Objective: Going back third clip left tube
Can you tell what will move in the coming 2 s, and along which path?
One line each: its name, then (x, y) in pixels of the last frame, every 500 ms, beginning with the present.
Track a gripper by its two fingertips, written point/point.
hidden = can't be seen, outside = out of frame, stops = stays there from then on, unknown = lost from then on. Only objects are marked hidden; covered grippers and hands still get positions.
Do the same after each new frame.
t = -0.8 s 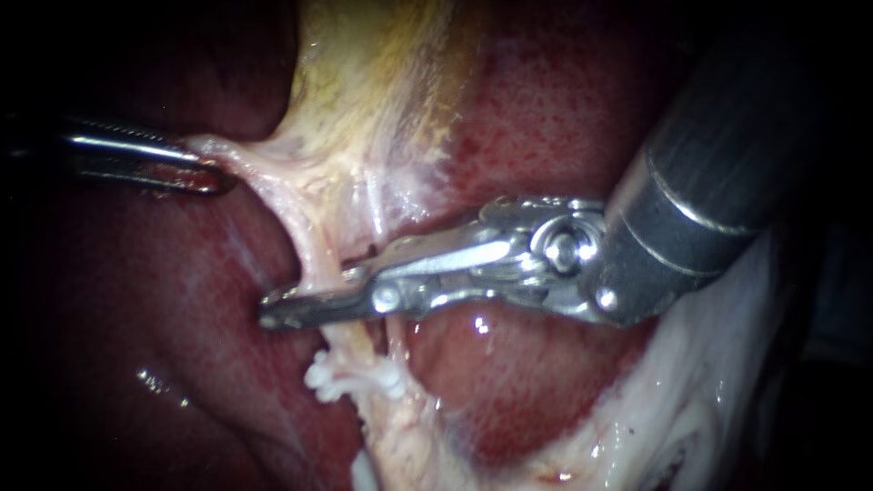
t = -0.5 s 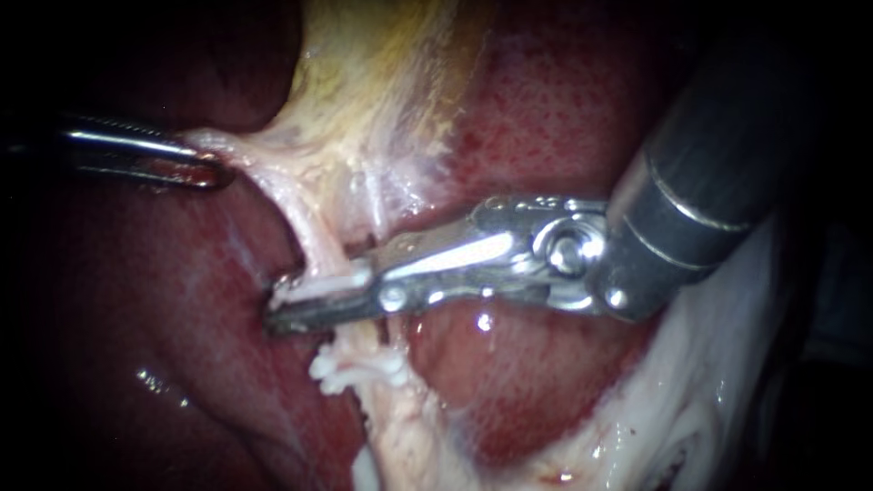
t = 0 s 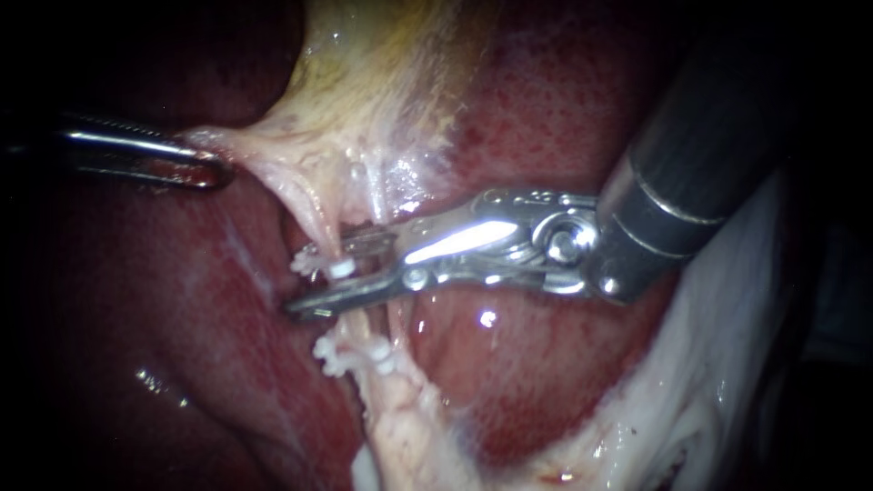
white surgical clip: (325, 265) (327, 269) (342, 267) (357, 266) (372, 265)
pale thick tube (cystic duct): (333, 265) (333, 265) (349, 265) (365, 265) (381, 265)
left gripper: (228, 162)/(222, 180) (232, 166)/(225, 183) (256, 166)/(249, 183) (280, 166)/(273, 183) (304, 166)/(297, 183)
right gripper: (304, 254)/(288, 308) (374, 243)/(364, 327) (423, 240)/(416, 326) (472, 236)/(468, 326) (521, 233)/(520, 325)

